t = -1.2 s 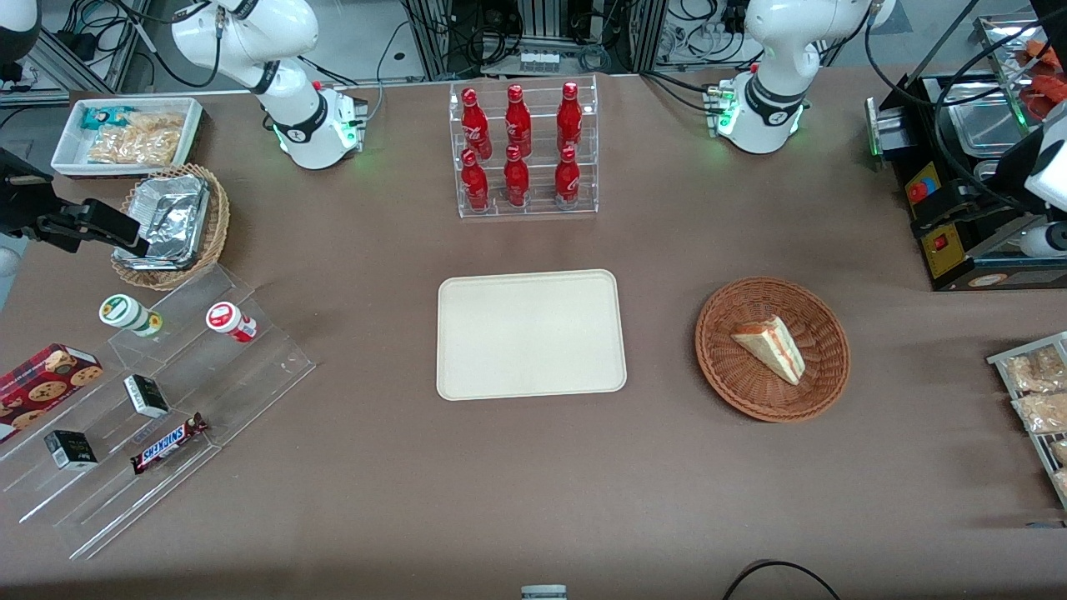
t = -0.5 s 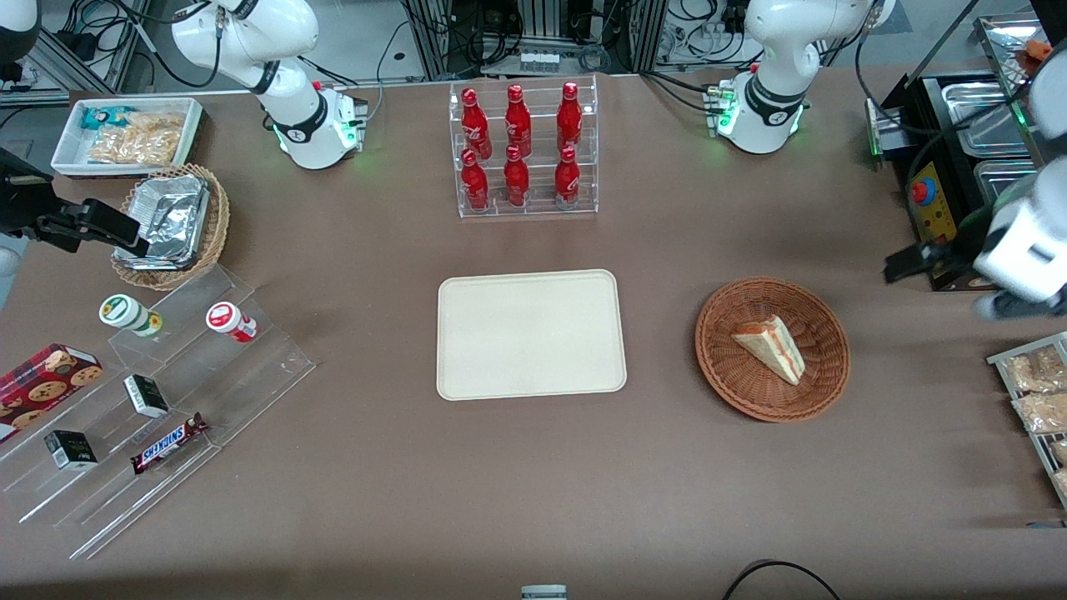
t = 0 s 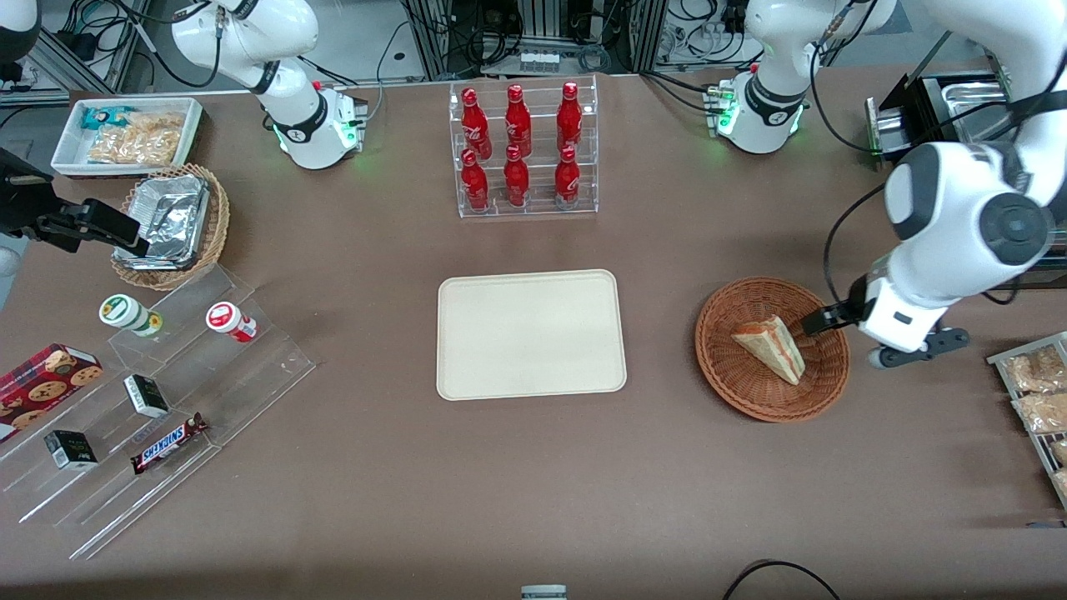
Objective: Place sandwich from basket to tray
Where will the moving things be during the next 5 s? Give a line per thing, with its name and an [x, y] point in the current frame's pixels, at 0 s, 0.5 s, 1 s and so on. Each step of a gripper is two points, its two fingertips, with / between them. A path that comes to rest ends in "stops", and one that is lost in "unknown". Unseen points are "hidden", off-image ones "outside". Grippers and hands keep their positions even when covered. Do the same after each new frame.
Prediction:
triangular sandwich: [772, 348] [772, 348] [772, 348] [772, 348] [773, 347] [776, 345] [684, 350] [596, 357] [557, 347] [532, 332] [527, 323]
gripper: [809, 330]/[858, 316] [774, 333]/[809, 304] [770, 347]/[797, 312] [762, 352]/[787, 318] [766, 345]/[775, 332] [778, 334]/[785, 326] [670, 327]/[679, 321] [580, 334]/[587, 332] [540, 318]/[547, 317] [528, 310]/[534, 309] [521, 306]/[534, 305]

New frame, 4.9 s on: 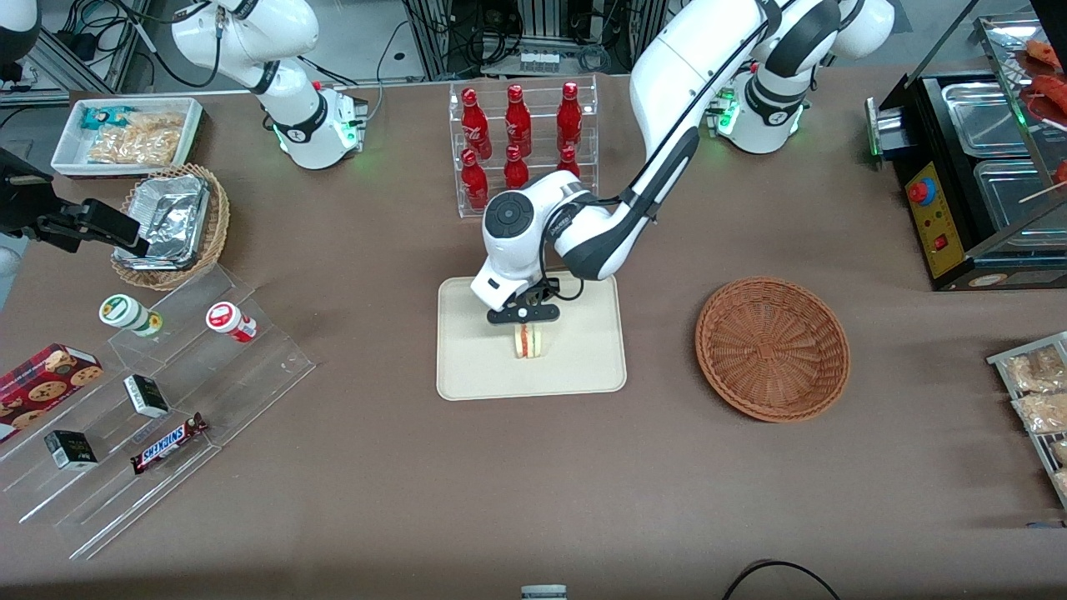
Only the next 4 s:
gripper: [523, 305]/[531, 305] [518, 317]/[557, 312] [597, 332]/[647, 312] [771, 278]/[828, 250] [884, 244]/[951, 226] [902, 233]/[969, 224] [899, 235]/[968, 232] [905, 224]/[975, 223] [905, 214]/[974, 212]

